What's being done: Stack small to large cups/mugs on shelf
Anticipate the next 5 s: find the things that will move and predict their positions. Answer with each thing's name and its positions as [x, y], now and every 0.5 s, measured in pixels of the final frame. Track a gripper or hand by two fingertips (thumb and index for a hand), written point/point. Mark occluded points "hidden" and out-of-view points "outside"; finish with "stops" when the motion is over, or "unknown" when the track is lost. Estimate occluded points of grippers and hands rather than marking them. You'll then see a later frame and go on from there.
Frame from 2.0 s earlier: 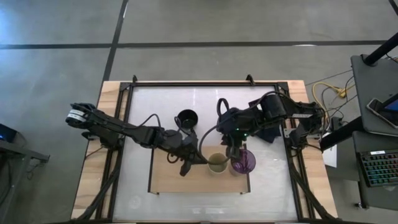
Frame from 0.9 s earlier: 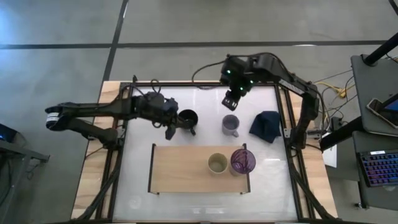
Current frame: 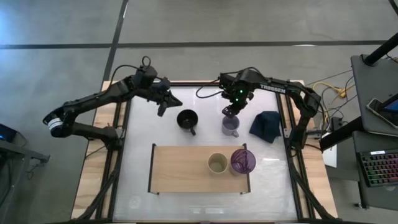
lavender mug: [231, 126] [231, 126] [231, 126] [227, 124] [225, 122] [216, 117] [213, 114] [210, 111] [212, 114] stops
robot's right gripper: [232, 116]/[235, 113] [232, 118]/[234, 115] [234, 121]/[236, 119] [230, 117]/[231, 117] [230, 117]/[230, 117] [219, 109]/[219, 109] [217, 109]/[218, 108] [214, 105]/[215, 104] [215, 107]/[216, 106] [214, 108]/[216, 106] [212, 105]/[215, 102]

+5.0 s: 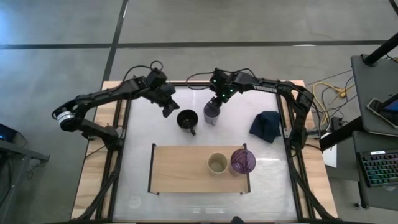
black mug: [187, 121] [187, 121] [187, 122] [184, 124] [174, 122] [165, 114] [161, 109] [159, 106] stops
robot's left gripper: [180, 106]/[180, 106] [182, 109]/[183, 111] [183, 111]/[184, 114] [183, 114]/[183, 115] [174, 116]/[174, 116] [163, 103]/[164, 103] [156, 97]/[157, 97] [157, 94]/[157, 95] [156, 91]/[158, 94] [158, 93]/[161, 96] [162, 98]/[165, 102]
robot's right gripper: [212, 105]/[215, 102] [210, 92]/[214, 89] [210, 89]/[214, 86] [212, 91]/[215, 88] [213, 91]/[216, 88] [213, 91]/[216, 88] [215, 93]/[218, 90] [217, 95]/[221, 91] [218, 102]/[222, 98] [216, 108]/[220, 104] [212, 110]/[215, 107]

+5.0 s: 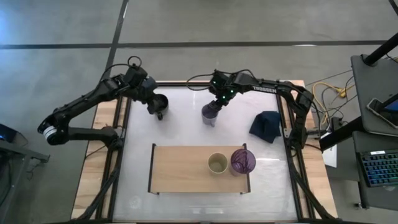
lavender mug: [210, 115] [203, 120] [203, 120] [203, 120] [200, 121] [196, 122] [187, 120] [180, 121] [179, 133] [178, 144] [181, 154]
robot's left gripper: [162, 98]/[165, 102] [166, 101]/[168, 104] [185, 103]/[187, 107] [196, 110]/[198, 113] [197, 112]/[199, 116] [198, 114]/[198, 114] [190, 108]/[190, 108] [177, 106]/[177, 106] [180, 117]/[180, 117] [180, 128]/[180, 128] [180, 146]/[180, 146]
robot's right gripper: [212, 110]/[215, 107] [204, 112]/[207, 110] [211, 88]/[215, 85] [214, 81]/[219, 77] [215, 83]/[220, 78] [217, 82]/[222, 78] [218, 83]/[223, 78] [219, 86]/[224, 82] [219, 89]/[223, 84] [220, 93]/[224, 88] [218, 101]/[223, 96]

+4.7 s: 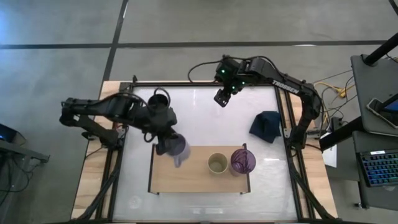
lavender mug: [177, 149] [183, 158] [188, 166] stops
robot's left gripper: [178, 136]/[178, 136] [184, 149]/[184, 149] [191, 154]/[192, 155] [191, 155]/[191, 155] [192, 156]/[192, 158] [188, 149]/[189, 152] [161, 107]/[163, 109] [152, 94]/[153, 95] [149, 95]/[151, 95] [147, 98]/[152, 99] [148, 103]/[153, 105]
robot's right gripper: [219, 96]/[223, 91] [219, 106]/[223, 100] [223, 110]/[227, 104] [225, 111]/[230, 105] [225, 110]/[230, 104] [226, 110]/[230, 104] [226, 108]/[231, 102] [230, 101]/[235, 95] [232, 96]/[236, 91] stops

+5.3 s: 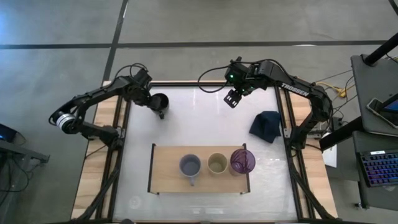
black mug: [159, 105] [161, 105] [160, 102] [151, 105] [154, 116] [164, 143] [164, 158] [167, 165] stops
robot's left gripper: [150, 103]/[154, 104] [153, 102]/[154, 102] [153, 95]/[153, 95] [140, 95]/[140, 95] [141, 104]/[141, 104] [156, 134]/[156, 134] [154, 150]/[154, 150] [156, 160]/[156, 160] [155, 161]/[155, 161] [154, 161]/[154, 161] [155, 164]/[157, 164]
robot's right gripper: [232, 95]/[237, 90] [232, 95]/[237, 90] [232, 95]/[237, 90] [233, 93]/[238, 88] [235, 95]/[240, 89] [241, 98]/[245, 91] stops

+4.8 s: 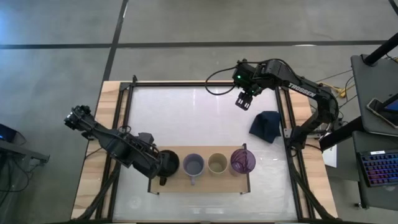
passerby's hand: outside outside outside outside outside outside outside [2, 116]/[9, 113] [25, 61]/[33, 57] outside outside
robot's left gripper: [155, 162]/[155, 162] [154, 166]/[156, 166] [157, 159]/[159, 159] [165, 125]/[166, 127] [166, 132]/[166, 135] [149, 141]/[148, 144] [128, 121]/[127, 124] [132, 122]/[131, 125] [129, 122]/[128, 124] [126, 124]/[125, 126] [129, 112]/[128, 114]
robot's right gripper: [242, 97]/[246, 90] [242, 97]/[246, 90] [242, 97]/[245, 90] [235, 93]/[237, 86] [251, 93]/[250, 84] [243, 141]/[239, 131] [279, 115]/[276, 106] [279, 113]/[276, 104] [282, 113]/[279, 104] [287, 113]/[284, 105] [295, 108]/[292, 100]

